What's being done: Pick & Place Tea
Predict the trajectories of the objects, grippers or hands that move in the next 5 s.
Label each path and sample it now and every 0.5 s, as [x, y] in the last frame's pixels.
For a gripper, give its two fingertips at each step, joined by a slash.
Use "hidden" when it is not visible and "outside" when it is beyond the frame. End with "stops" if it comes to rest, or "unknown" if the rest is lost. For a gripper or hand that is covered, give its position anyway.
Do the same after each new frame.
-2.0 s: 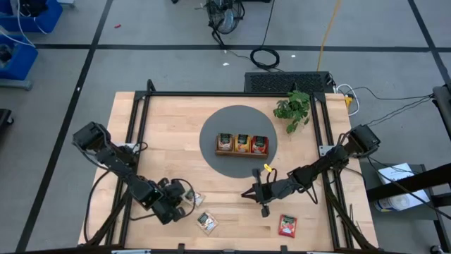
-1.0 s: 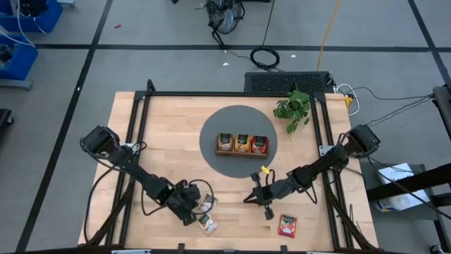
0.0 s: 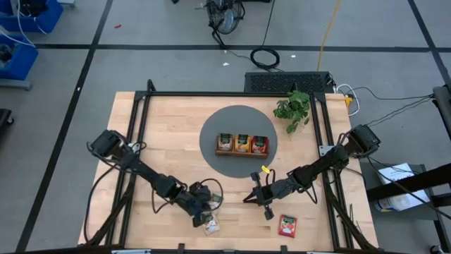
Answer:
gray tea packet: [214, 201] [222, 192] [223, 192] [224, 190] [224, 185] [227, 184] [228, 188] stops
robot's left gripper: [207, 207]/[207, 208] [219, 198]/[219, 198] [218, 200]/[218, 202] [215, 197]/[215, 197] [215, 200]/[215, 200] [215, 178]/[215, 179] [220, 198]/[220, 199] [220, 197]/[221, 198] [218, 184]/[218, 186] [221, 182]/[222, 186] [217, 178]/[220, 188]
robot's right gripper: [241, 201]/[241, 201] [242, 201]/[242, 201] [231, 201]/[231, 201] [232, 197]/[232, 197] [232, 188]/[232, 188] [233, 192]/[233, 192] [234, 185]/[234, 185] [235, 196]/[235, 196] [232, 195]/[232, 195] [235, 193]/[235, 193] [235, 193]/[235, 193]

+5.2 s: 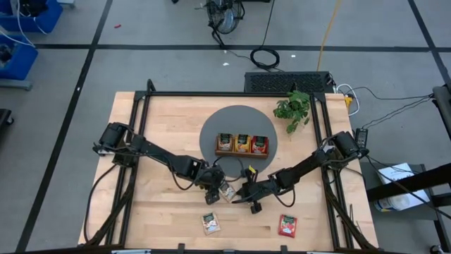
gray tea packet: [227, 192] [227, 192] [228, 193] [228, 193] [228, 193] [232, 197] [238, 197] [239, 194] stops
robot's left gripper: [215, 182]/[218, 192] [218, 185]/[222, 194] [221, 190]/[224, 198] [225, 193]/[225, 194] [224, 193]/[224, 193] [225, 193]/[225, 193] [227, 195]/[227, 195] [229, 194]/[229, 194] [230, 195]/[230, 195] [231, 191]/[231, 197] [229, 190]/[229, 197]
robot's right gripper: [235, 193]/[235, 193] [236, 193]/[236, 193] [236, 193]/[236, 193] [235, 194]/[235, 194] [238, 198]/[238, 198] [234, 199]/[234, 194] [230, 195]/[229, 185] [228, 194]/[228, 185] [228, 192]/[228, 191] stops

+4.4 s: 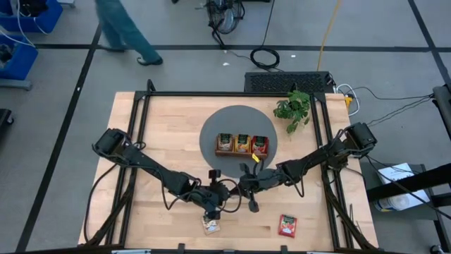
gray tea packet: [239, 191] [238, 191] [237, 191] [238, 195] [238, 192] [237, 182] [235, 172] [229, 156] [224, 145] stops
robot's left gripper: [231, 192]/[231, 196] [230, 191]/[230, 197] [228, 193]/[228, 194] [227, 195]/[227, 195] [228, 193]/[228, 193] [225, 191]/[225, 194] [209, 195]/[209, 200] [208, 195]/[208, 196] stops
robot's right gripper: [228, 193]/[228, 193] [228, 191]/[228, 191] [228, 192]/[228, 192] [230, 196]/[229, 187] [231, 196]/[230, 193] [231, 194]/[231, 194] [237, 176]/[237, 176] [232, 147]/[232, 147] [224, 139]/[224, 139] stops

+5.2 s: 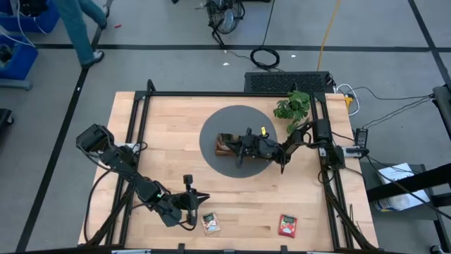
red tea packet: [288, 226] [288, 226] [288, 226] [288, 226] [288, 226] [288, 226] [286, 226] [285, 227] [284, 227] [273, 220] [259, 211]
robot's left gripper: [211, 195]/[211, 197] [211, 196]/[211, 198] [206, 217]/[206, 219] [209, 238]/[209, 240] [211, 229]/[211, 231] [210, 229]/[210, 231] [224, 223]/[224, 225] [226, 217]/[226, 219] [225, 218]/[225, 219] [237, 206]/[237, 208] [245, 198]/[245, 206]
robot's right gripper: [225, 142]/[225, 141] [224, 141]/[227, 136] [228, 176]/[228, 175] [239, 206]/[239, 206] [240, 206]/[240, 205] [242, 205]/[242, 205] [270, 219]/[270, 219] [288, 230]/[288, 230] [288, 232]/[288, 232] [272, 224]/[272, 224] [262, 208]/[262, 208]

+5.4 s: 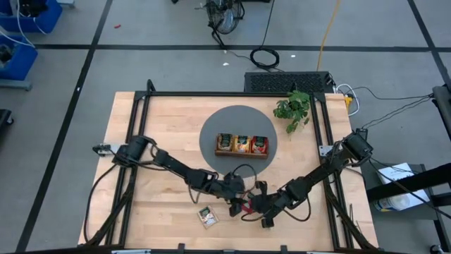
red tea packet: [249, 204] [250, 203] [254, 194] [254, 188] stops
robot's left gripper: [245, 192]/[247, 201] [249, 195]/[251, 205] [251, 198]/[251, 199] [252, 199]/[252, 200] [253, 196]/[253, 197] [252, 197]/[252, 198] [239, 198]/[239, 204] [218, 213]/[217, 216] [217, 222]/[217, 223] [228, 204]/[228, 205] [229, 201]/[229, 204]
robot's right gripper: [258, 200]/[258, 200] [258, 199]/[258, 199] [256, 197]/[256, 196] [259, 203]/[259, 193] [257, 202]/[258, 190] [254, 196]/[254, 196] [255, 196]/[255, 196] [256, 180]/[256, 180] [263, 175]/[263, 175] [268, 178]/[268, 178] [269, 180]/[269, 180]

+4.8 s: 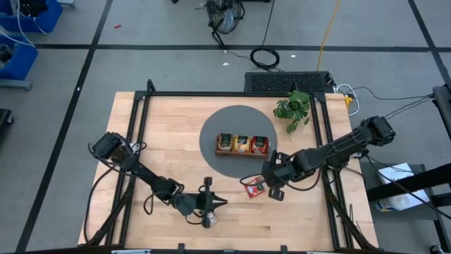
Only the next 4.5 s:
robot's left gripper: [229, 202]/[229, 203] [229, 201]/[229, 204] [229, 200]/[229, 203] [229, 196]/[229, 198] [228, 196]/[228, 198] [228, 195]/[228, 198] [227, 195]/[227, 198] [234, 188]/[234, 191] [231, 188]/[231, 191] [232, 196]/[231, 198]
robot's right gripper: [269, 180]/[269, 180] [269, 181]/[269, 181] [274, 157]/[274, 157] [267, 146]/[267, 146] [265, 146]/[265, 146] [262, 146]/[262, 144] [257, 147]/[258, 144] [251, 180]/[251, 180] [251, 190]/[251, 190] [251, 194]/[251, 193]

